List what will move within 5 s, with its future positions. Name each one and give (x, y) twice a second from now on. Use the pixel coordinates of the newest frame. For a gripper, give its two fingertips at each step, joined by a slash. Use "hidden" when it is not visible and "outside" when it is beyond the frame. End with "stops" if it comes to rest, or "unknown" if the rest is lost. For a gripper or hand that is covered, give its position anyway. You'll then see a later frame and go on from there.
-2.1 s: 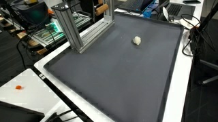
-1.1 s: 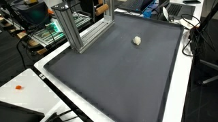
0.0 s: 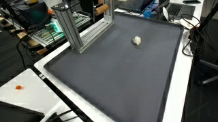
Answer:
wooden roller with handle: (101, 5) (101, 5) (106, 3) (112, 1) (118, 1) (125, 1) (134, 6) (137, 16) (139, 26) (136, 30) (138, 31)
black robot gripper: outside outside outside outside outside outside outside outside (136, 14)/(141, 12) (134, 19)/(138, 17) (137, 21)/(141, 19)

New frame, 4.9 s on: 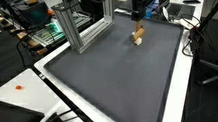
wooden roller with handle: (138, 31) (140, 34) (141, 36) (139, 35) (138, 33) (136, 32) (135, 32) (137, 33) (137, 33) (139, 34) (143, 34)
black robot gripper: (137, 21)/(141, 19) (138, 23)/(142, 21) (138, 25)/(143, 23) (137, 24)/(142, 22) (136, 23)/(141, 21) (135, 22)/(140, 21) (134, 22)/(139, 21) (136, 23)/(140, 21) (137, 23)/(141, 21) (139, 24)/(142, 22) (144, 24)/(146, 22)

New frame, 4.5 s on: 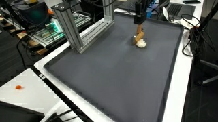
wooden roller with handle: (139, 34) (143, 34) (147, 35) (149, 35) (148, 35) (147, 35) (146, 34) (143, 33) (143, 34) (146, 36) (146, 38)
black robot gripper: (139, 24)/(142, 22) (143, 24)/(146, 22) (148, 24)/(149, 22) (150, 24)/(152, 22) (149, 24)/(151, 22) (148, 24)/(151, 22) (146, 24)/(150, 22) (143, 23)/(147, 21) (143, 24)/(148, 22) (145, 25)/(150, 24) (145, 27)/(150, 26)

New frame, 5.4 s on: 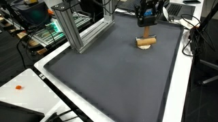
wooden roller with handle: (146, 38) (146, 37) (145, 36) (144, 35) (143, 35) (145, 37) (146, 39) (147, 39) (145, 38) (144, 35) (142, 34)
black robot gripper: (145, 26)/(150, 25) (144, 26)/(150, 25) (144, 25)/(149, 24) (143, 25)/(147, 23) (142, 24)/(147, 23) (144, 26)/(149, 25) (145, 27)/(150, 26) (145, 27)/(151, 26) (145, 26)/(149, 25) (143, 24)/(148, 23) (142, 24)/(146, 23)

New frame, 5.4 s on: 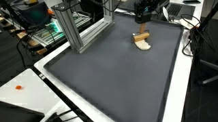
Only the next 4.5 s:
wooden roller with handle: (141, 34) (144, 35) (146, 37) (147, 39) (148, 40) (148, 40) (147, 39) (146, 38) (144, 36) (144, 36)
black robot gripper: (141, 23)/(145, 22) (143, 25)/(148, 23) (145, 26)/(149, 25) (146, 27)/(151, 26) (147, 28)/(152, 26) (147, 28)/(151, 26) (146, 27)/(150, 26) (145, 26)/(149, 25) (143, 25)/(148, 23) (143, 25)/(148, 23)

